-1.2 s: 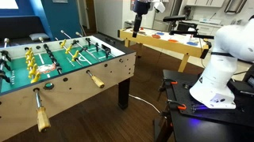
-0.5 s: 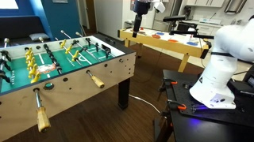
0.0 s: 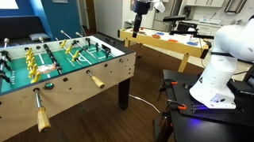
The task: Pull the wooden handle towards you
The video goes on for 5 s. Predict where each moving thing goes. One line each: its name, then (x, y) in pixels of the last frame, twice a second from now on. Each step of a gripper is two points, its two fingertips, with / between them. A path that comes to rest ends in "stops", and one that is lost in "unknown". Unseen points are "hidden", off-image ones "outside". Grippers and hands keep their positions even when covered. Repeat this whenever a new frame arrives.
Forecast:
wooden foosball rod handle: (98, 82) (98, 82) (98, 82) (98, 82) (98, 82) (98, 82) (98, 82) (99, 83) (102, 86) (108, 92) (112, 97)
gripper: (135, 30)/(134, 37) (121, 38)/(117, 45) (105, 60)/(95, 66) (102, 68)/(91, 74) (105, 72)/(93, 77) (105, 77)/(93, 81) (101, 81)/(92, 85) (99, 84)/(95, 86) (101, 90)/(101, 90) (107, 97)/(107, 97) (113, 102)/(112, 102)

